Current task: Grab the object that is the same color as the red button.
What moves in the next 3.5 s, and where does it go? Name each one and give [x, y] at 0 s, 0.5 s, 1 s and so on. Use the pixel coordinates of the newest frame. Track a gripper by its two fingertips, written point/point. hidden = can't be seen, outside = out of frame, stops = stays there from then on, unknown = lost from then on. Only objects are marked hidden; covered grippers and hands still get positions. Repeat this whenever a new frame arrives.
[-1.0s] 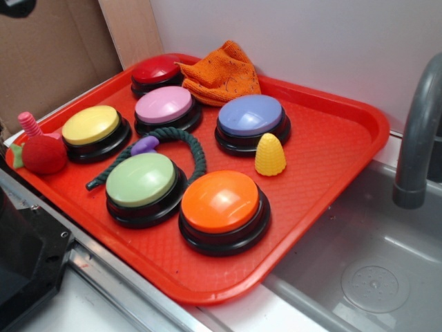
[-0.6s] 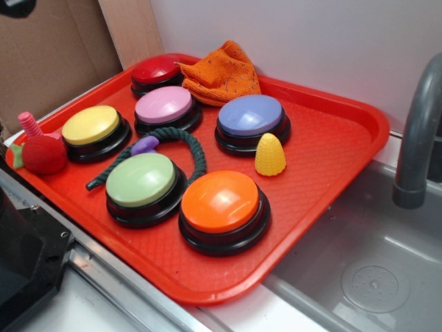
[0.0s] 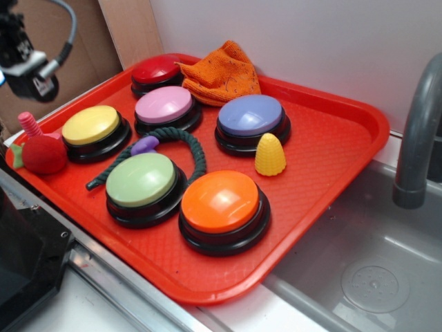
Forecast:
red plush strawberry: [41, 155] [42, 155] [42, 154] [44, 155] [44, 157] [42, 151] [71, 107] [102, 65]
robot's right gripper: [0, 74]/[43, 84] [10, 115]/[58, 127] [8, 122]/[54, 136] [34, 138]/[72, 149] [38, 147]/[72, 158] [36, 145]/[64, 153] [64, 114]/[90, 121] [123, 45]/[151, 43]

